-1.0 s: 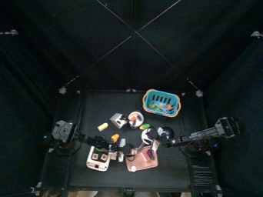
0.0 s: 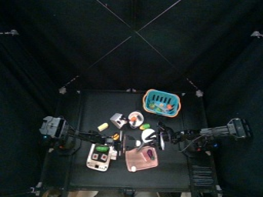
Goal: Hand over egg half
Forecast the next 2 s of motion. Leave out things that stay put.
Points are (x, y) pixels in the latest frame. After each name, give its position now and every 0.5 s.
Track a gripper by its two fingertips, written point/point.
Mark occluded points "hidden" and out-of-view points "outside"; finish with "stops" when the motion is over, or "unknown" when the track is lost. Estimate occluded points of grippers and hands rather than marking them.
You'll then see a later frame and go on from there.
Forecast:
white egg half: (138, 143) (140, 139) (141, 138) stops
left gripper: (138, 140)/(138, 146) (140, 136)/(140, 143) (141, 135)/(141, 141) stops
right gripper: (145, 138)/(145, 139) (143, 134)/(144, 141) stops

